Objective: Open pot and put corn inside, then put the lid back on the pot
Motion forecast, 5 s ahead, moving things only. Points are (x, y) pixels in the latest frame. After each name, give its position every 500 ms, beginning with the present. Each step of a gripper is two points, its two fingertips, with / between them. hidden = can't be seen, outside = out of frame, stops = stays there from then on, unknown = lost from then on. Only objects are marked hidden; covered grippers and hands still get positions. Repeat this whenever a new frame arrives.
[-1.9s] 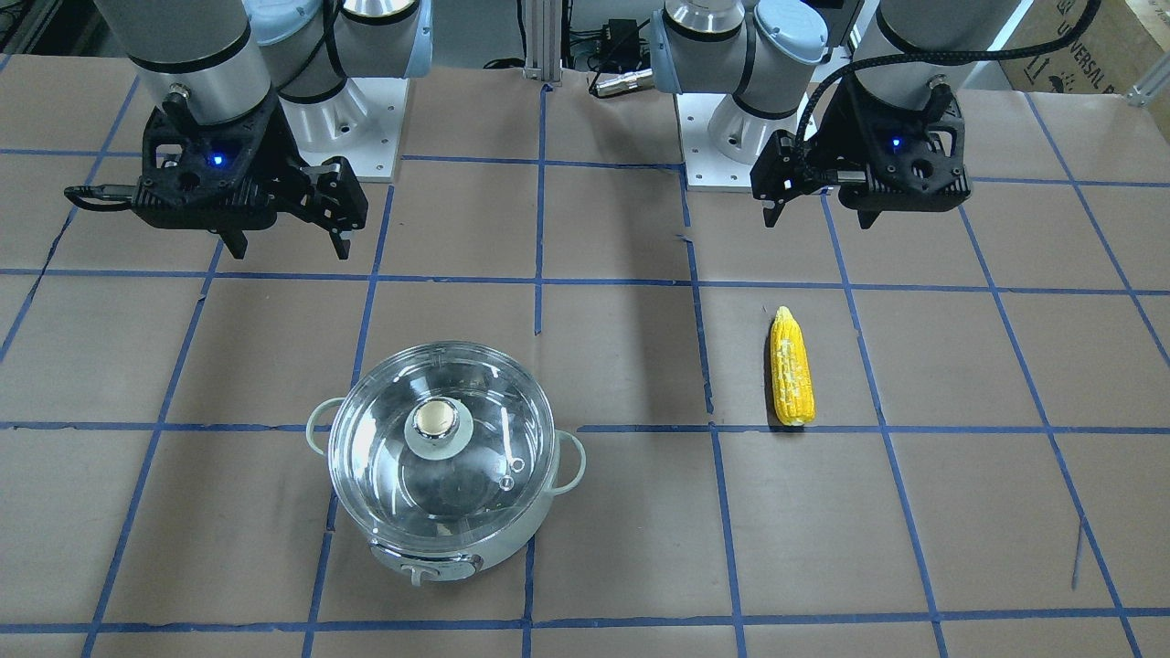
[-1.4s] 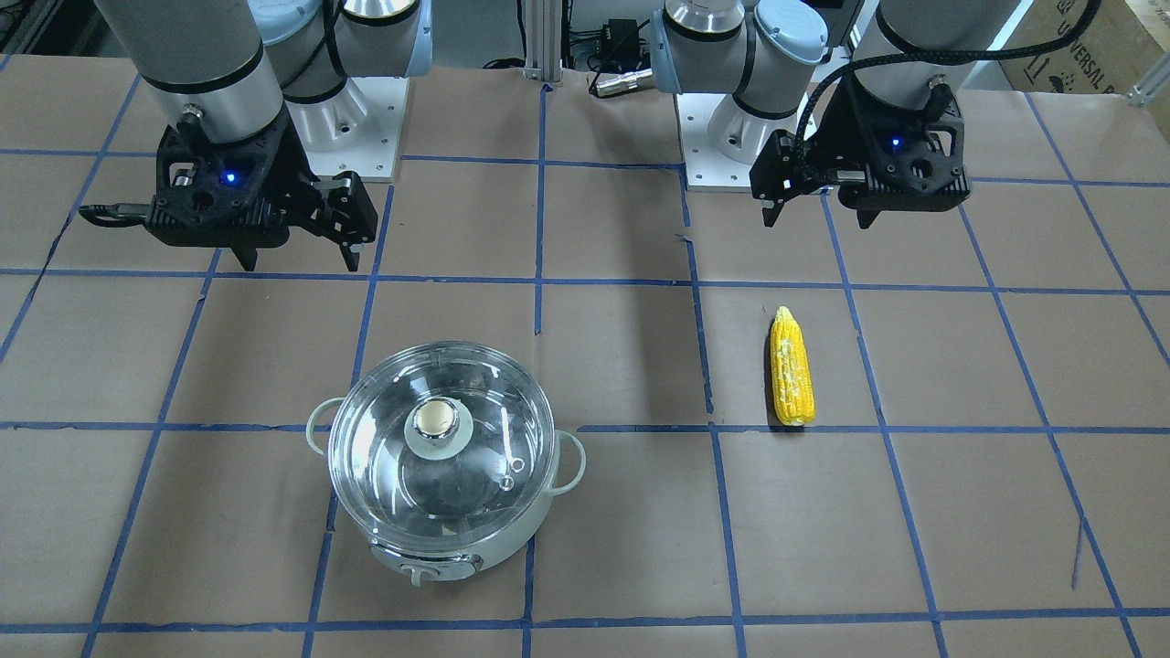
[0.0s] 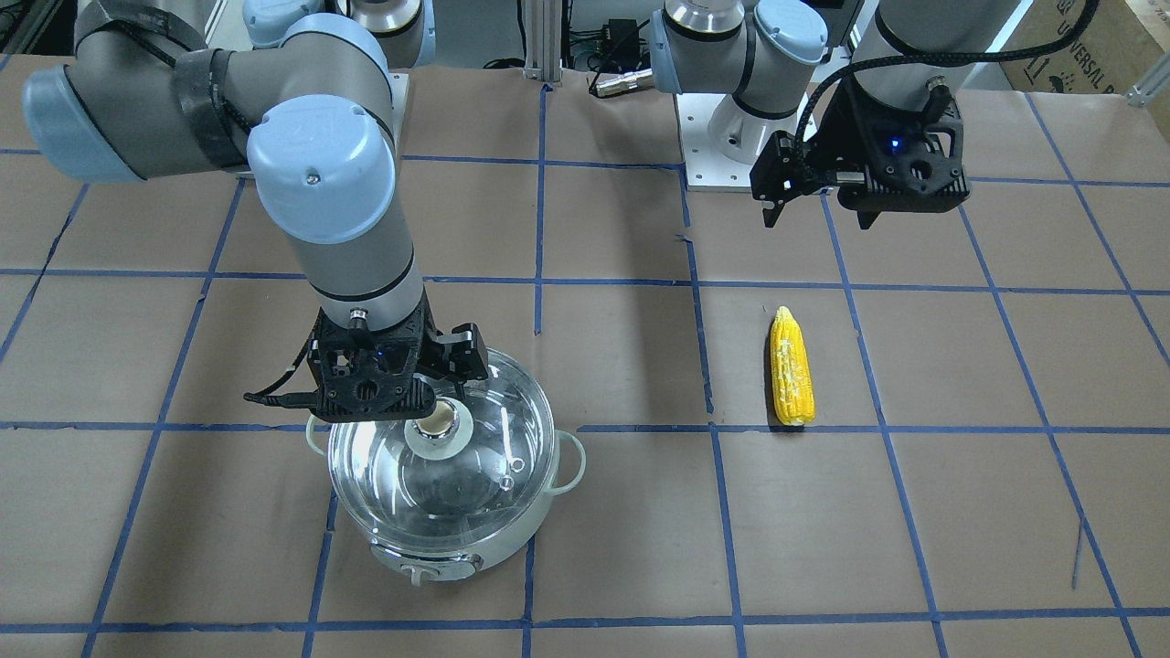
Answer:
glass pot lid: (441, 437) (441, 437) (441, 437) (440, 437) (439, 434) (442, 417) (395, 371) (334, 317) (274, 263) stops
robot's left gripper: (857, 223)/(771, 222) (857, 223)/(771, 222) (857, 224)/(771, 223) (857, 224)/(771, 223) (857, 224)/(771, 223) (857, 224)/(771, 223) (858, 224)/(772, 222) (849, 267)/(768, 262) (860, 341)/(788, 330) (833, 384)/(771, 372) (810, 382)/(759, 372)
robot's right gripper: (455, 391)/(369, 395) (465, 407)/(382, 412) (469, 415)/(388, 421) (462, 418)/(398, 423) (455, 420)/(408, 423) (463, 404)/(416, 408) (403, 341)/(352, 346) (294, 262)/(244, 265) (290, 234)/(242, 236) stops

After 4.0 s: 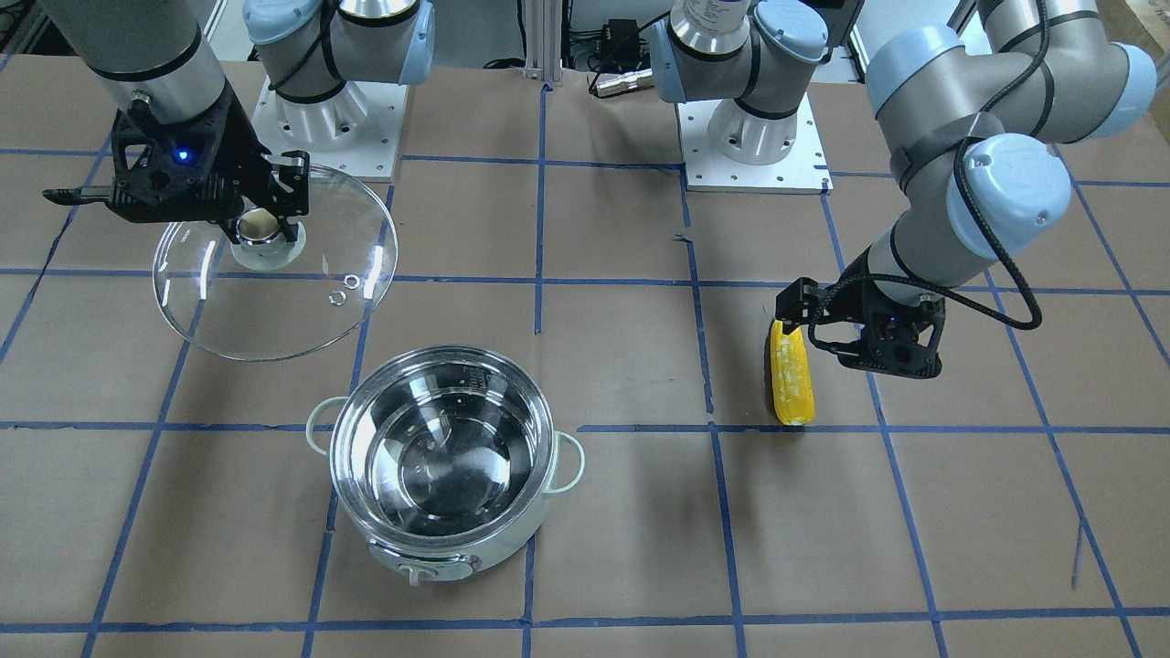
glass pot lid: (274, 263) (274, 263) (274, 263) (276, 262) (278, 261) (278, 261) (277, 262) (276, 265) (274, 268) (282, 278) (329, 314)
yellow corn cob: (790, 367) (789, 367) (788, 367) (774, 368) (756, 369) (657, 374) (563, 385) (529, 413) (495, 441) (468, 464) (468, 464)
robot's left gripper: (860, 340)/(788, 329) (834, 384)/(771, 372) (810, 383)/(759, 372) (798, 381)/(771, 376) (773, 380)/(755, 376) (682, 382)/(661, 379) (561, 389)/(538, 387) (483, 432)/(461, 429) (475, 462)/(437, 458) (506, 462)/(424, 453) (616, 427)/(532, 414)

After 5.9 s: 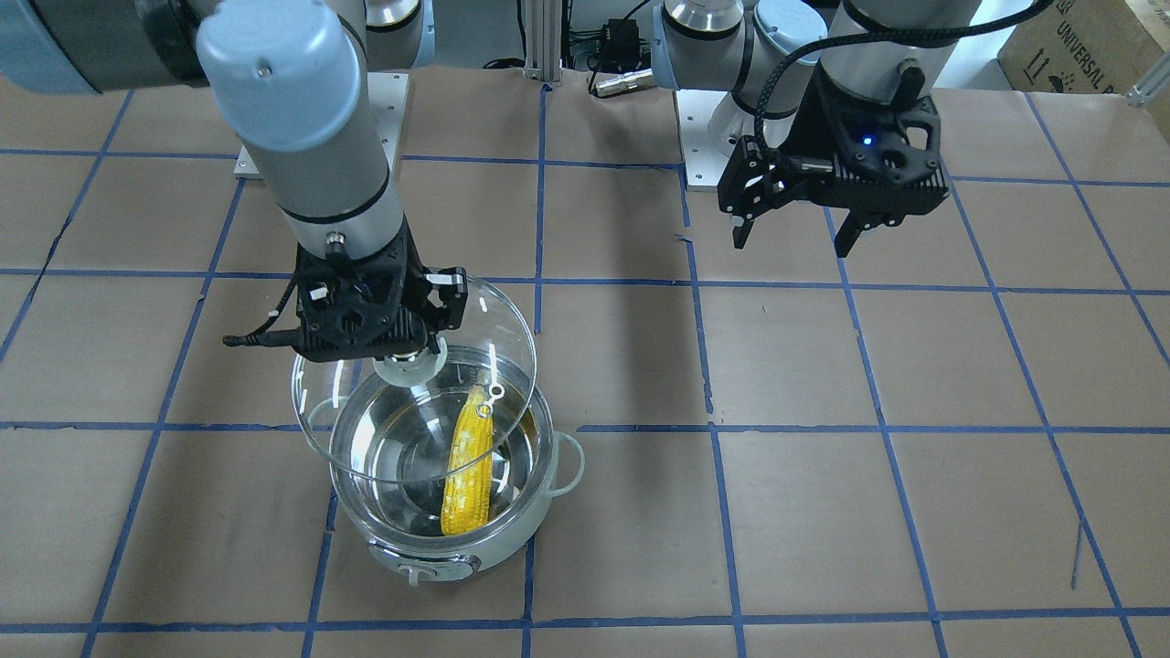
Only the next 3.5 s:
glass pot lid: (415, 380) (426, 407) (437, 432) stops
robot's left gripper: (833, 253)/(741, 245) (853, 243)/(760, 230) (869, 247)/(775, 237) stops
robot's right gripper: (430, 345)/(382, 350) (449, 397)/(402, 403) (454, 415)/(409, 421) (457, 418)/(413, 424) (456, 420)/(410, 426) (468, 419)/(384, 429) (401, 341)/(309, 350) (341, 261)/(252, 262)

